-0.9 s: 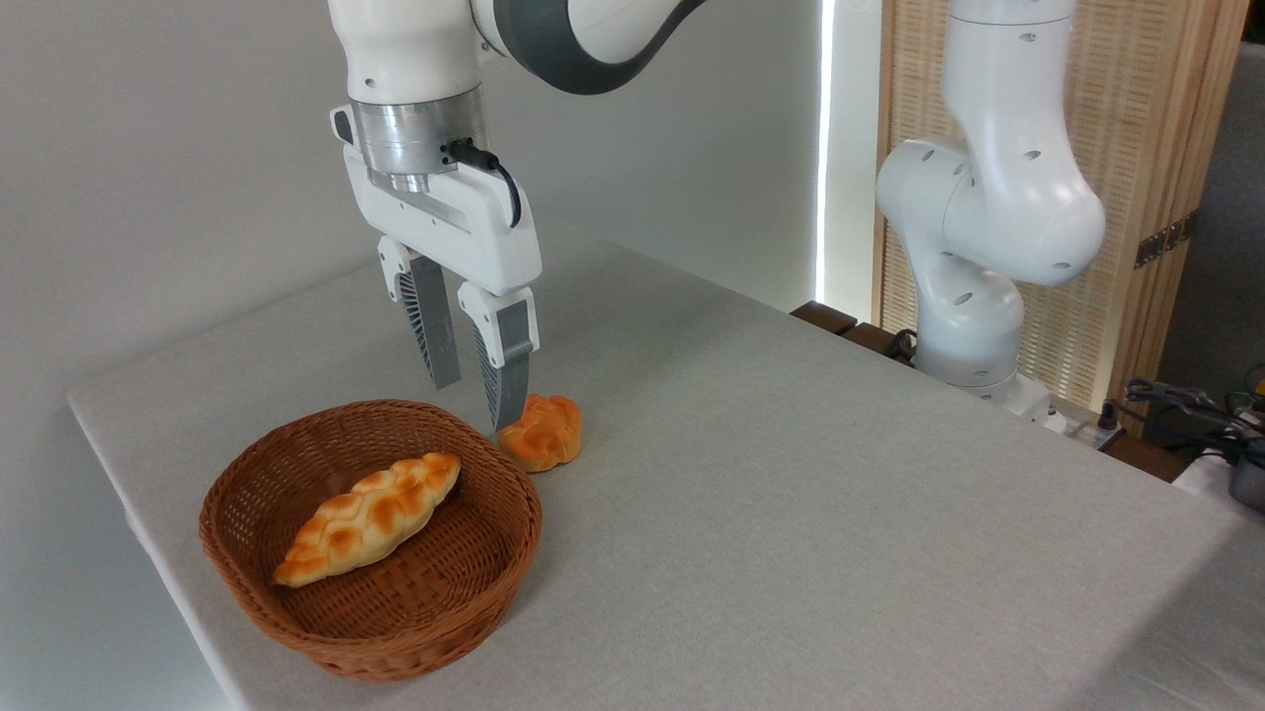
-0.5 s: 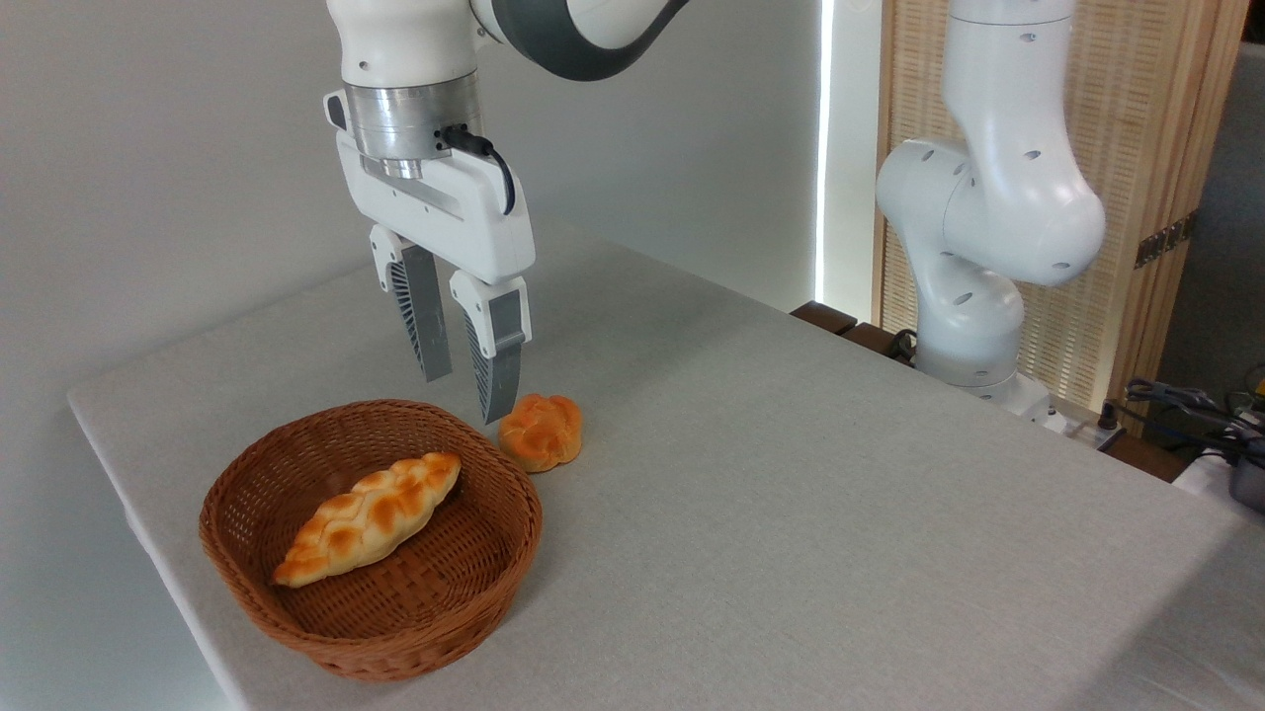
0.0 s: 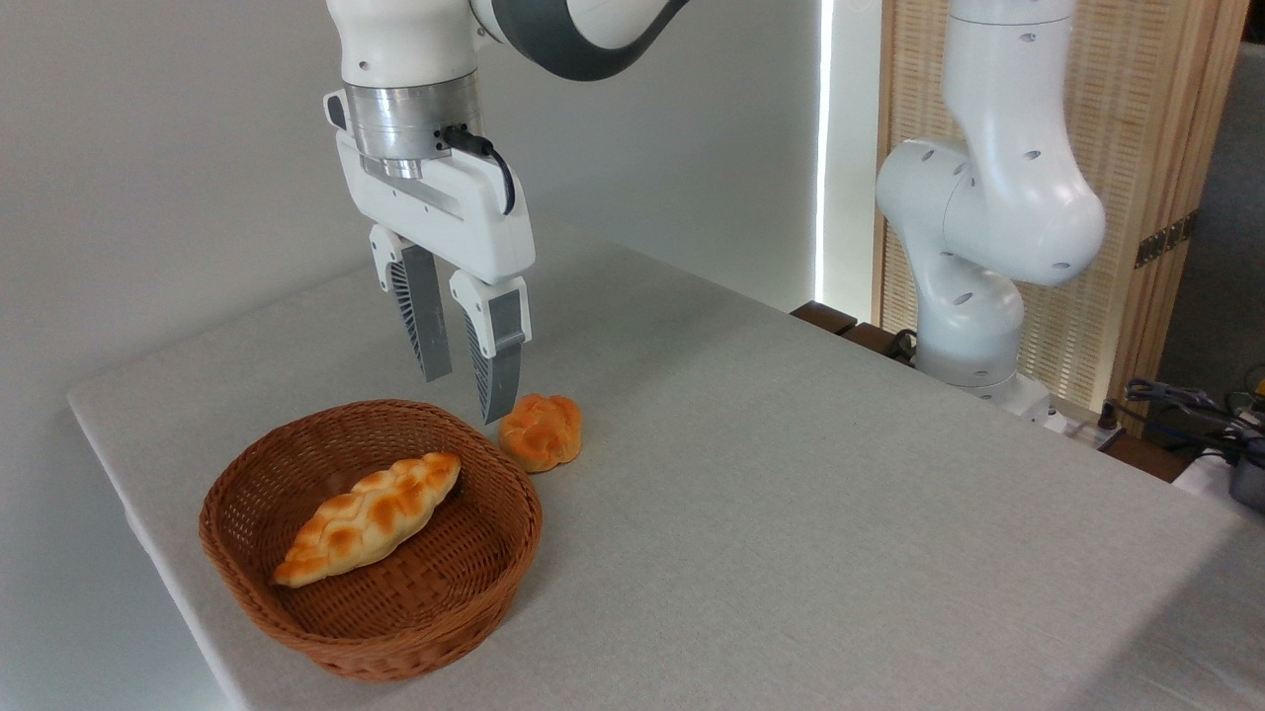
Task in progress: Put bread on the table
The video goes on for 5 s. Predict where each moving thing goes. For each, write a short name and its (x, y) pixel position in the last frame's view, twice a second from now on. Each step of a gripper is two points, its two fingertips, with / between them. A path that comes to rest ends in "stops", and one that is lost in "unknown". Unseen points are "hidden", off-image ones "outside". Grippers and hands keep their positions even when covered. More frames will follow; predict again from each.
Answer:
long braided bread loaf: (368, 517) (368, 517) (368, 517) (368, 517) (367, 518) (366, 519) (366, 519) (336, 492) (464, 413) (566, 397) (591, 432)
robot gripper: (435, 377)/(492, 421) (435, 377)/(492, 421) (406, 396)/(463, 443) (377, 415)/(433, 465) (365, 439)/(416, 487) (364, 468)/(406, 508) (364, 496)/(397, 529) (336, 464)/(370, 494) (456, 380)/(498, 411) (555, 363)/(598, 395) (567, 365)/(620, 401)

